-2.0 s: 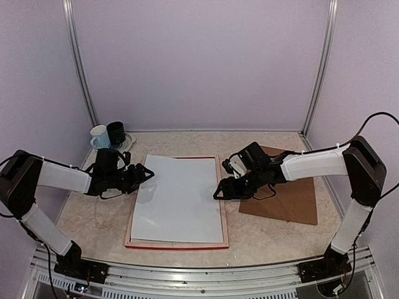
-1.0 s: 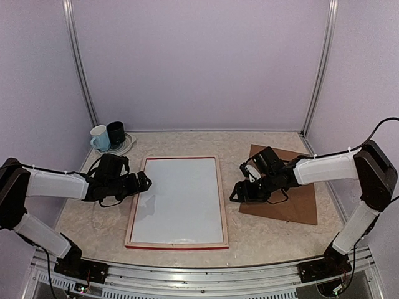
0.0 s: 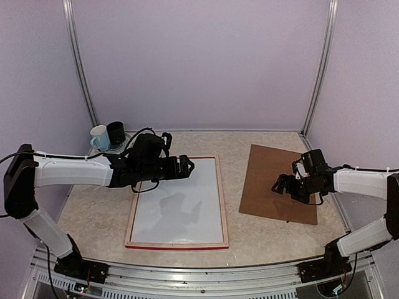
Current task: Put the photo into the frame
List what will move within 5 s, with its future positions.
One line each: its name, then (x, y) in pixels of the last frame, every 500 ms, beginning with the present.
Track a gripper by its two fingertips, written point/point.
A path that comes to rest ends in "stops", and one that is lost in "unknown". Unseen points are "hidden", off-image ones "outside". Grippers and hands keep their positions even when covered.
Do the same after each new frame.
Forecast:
brown backing board: (279, 184) (279, 184) (279, 184) (279, 184) (279, 184) (279, 184) (279, 184) (279, 184) (279, 180) (278, 175) (278, 170)
robot's left gripper: (171, 169)/(194, 166) (205, 176)/(227, 176) (217, 187)/(239, 189) (225, 187)/(247, 189) (230, 193)/(252, 195) (234, 195)/(256, 198) (240, 200)/(262, 203) stops
robot's right gripper: (272, 188)/(291, 196) (290, 187)/(308, 197) (299, 187)/(317, 199) (303, 189)/(320, 202) (305, 192)/(322, 204) (305, 192)/(323, 205) (303, 193)/(320, 205) (301, 189)/(316, 201) (303, 184)/(317, 197) (305, 167)/(317, 179) (304, 158)/(314, 170)

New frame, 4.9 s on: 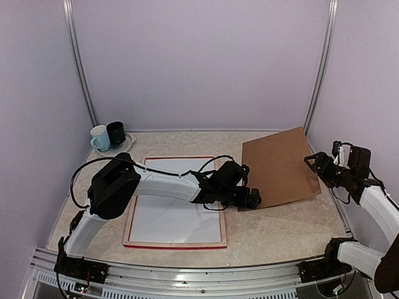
brown backing board: (278, 170) (279, 166) (280, 166) (282, 164) (286, 162) (287, 161) (281, 158) (270, 155) (253, 155) (236, 155) (219, 156)
robot's left gripper: (239, 200)/(261, 203) (241, 201)/(262, 203) (241, 201)/(262, 203) (242, 201)/(263, 203) (242, 204)/(263, 205) (236, 194)/(259, 195) (224, 190)/(247, 190) (218, 185)/(241, 184) (210, 174)/(234, 171) (194, 160)/(216, 147) (172, 146)/(190, 127)
robot's right gripper: (304, 159)/(315, 171) (301, 157)/(308, 169) (303, 163)/(307, 169) (306, 166)/(306, 166) (310, 160)/(311, 160) (313, 156)/(314, 156) (303, 151)/(304, 151) (289, 146)/(290, 146) (273, 143)/(273, 143) (246, 147)/(247, 146) (229, 154)/(229, 153)

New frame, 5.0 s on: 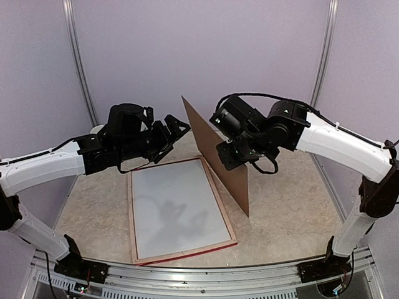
white photo sheet: (176, 209) (173, 214) (173, 215) (173, 216) (173, 216) (173, 217) (173, 217) (173, 217) (172, 217) (168, 217) (165, 217)
red-edged wooden picture frame: (176, 211) (173, 215) (173, 216) (173, 217) (173, 218) (173, 218) (173, 218) (173, 218) (172, 218) (168, 219) (165, 219)
brown backing board: (218, 156) (202, 163) (193, 174) (188, 183) (183, 190) (180, 194) (179, 195) (177, 196) (176, 198) (172, 201) (171, 204)
robot's left gripper: (172, 146)/(189, 127) (169, 147)/(184, 127) (167, 155)/(179, 140) (160, 163)/(165, 155) (156, 180)/(160, 174) (154, 188)/(155, 186) (149, 194)/(150, 193) (145, 194)/(146, 193) (141, 197)/(142, 196) (135, 201)/(136, 200) (133, 207)/(133, 206)
robot's right gripper: (228, 155)/(228, 154) (210, 169)/(210, 168) (198, 180)/(199, 180) (189, 194)/(190, 193) (183, 207)/(184, 206) (179, 216)/(180, 215) (172, 227)/(176, 221) (166, 248)/(178, 230) (191, 202)/(204, 191) (206, 182)/(215, 180) (198, 178)/(206, 178)

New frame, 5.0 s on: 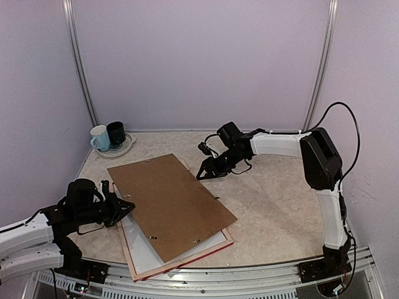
white photo sheet: (165, 217) (165, 217) (164, 217) (168, 215) (168, 215) (168, 215) (170, 214) (178, 208) (189, 203) stops
red-edged wooden picture frame: (165, 219) (165, 219) (164, 219) (168, 216) (168, 216) (168, 216) (170, 215) (178, 210) (189, 204) stops
brown backing board: (171, 204) (171, 206) (175, 207) (181, 203) (181, 202) (181, 202) (183, 201) (191, 197) (204, 196) stops
robot's left gripper: (133, 207)/(133, 206) (132, 212)/(134, 210) (133, 216)/(137, 213) (139, 209)/(144, 205) (128, 200)/(140, 192) (116, 205)/(130, 196) (120, 205)/(126, 201) (131, 195)/(135, 193) (146, 186)/(150, 184) stops
robot's right gripper: (198, 178)/(206, 178) (200, 187)/(206, 186) (208, 193)/(214, 193) (217, 193)/(223, 193) (227, 179)/(234, 178) (235, 180)/(244, 179) (235, 185)/(244, 183) (238, 186)/(248, 183) (245, 190)/(255, 186) (250, 199)/(260, 193) (247, 203)/(257, 197)

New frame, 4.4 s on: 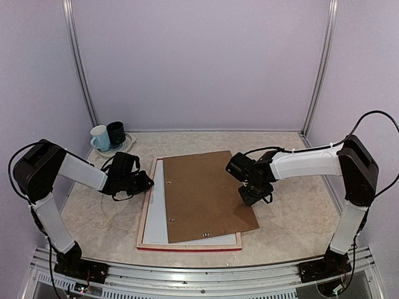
robot's right gripper: (249, 198)/(259, 193) (248, 202)/(258, 196) (247, 199)/(258, 193) (240, 170)/(253, 165) (237, 163)/(249, 158) (240, 166)/(251, 162) (241, 172)/(252, 167) (250, 171)/(262, 167) (251, 184)/(262, 183) (247, 183)/(255, 185) (245, 190)/(250, 192)

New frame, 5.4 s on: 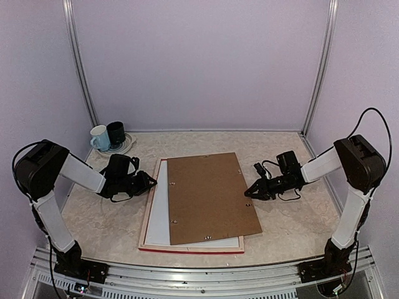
robot's right gripper: (246, 194)/(247, 195) (250, 198)/(251, 199) (249, 201)/(250, 202) (250, 197)/(250, 198) (248, 197)/(248, 198) (246, 198)/(247, 198) (246, 197)/(246, 197) (245, 193)/(245, 194) (245, 193)/(245, 193) (246, 186)/(246, 187) (241, 192)/(241, 192)

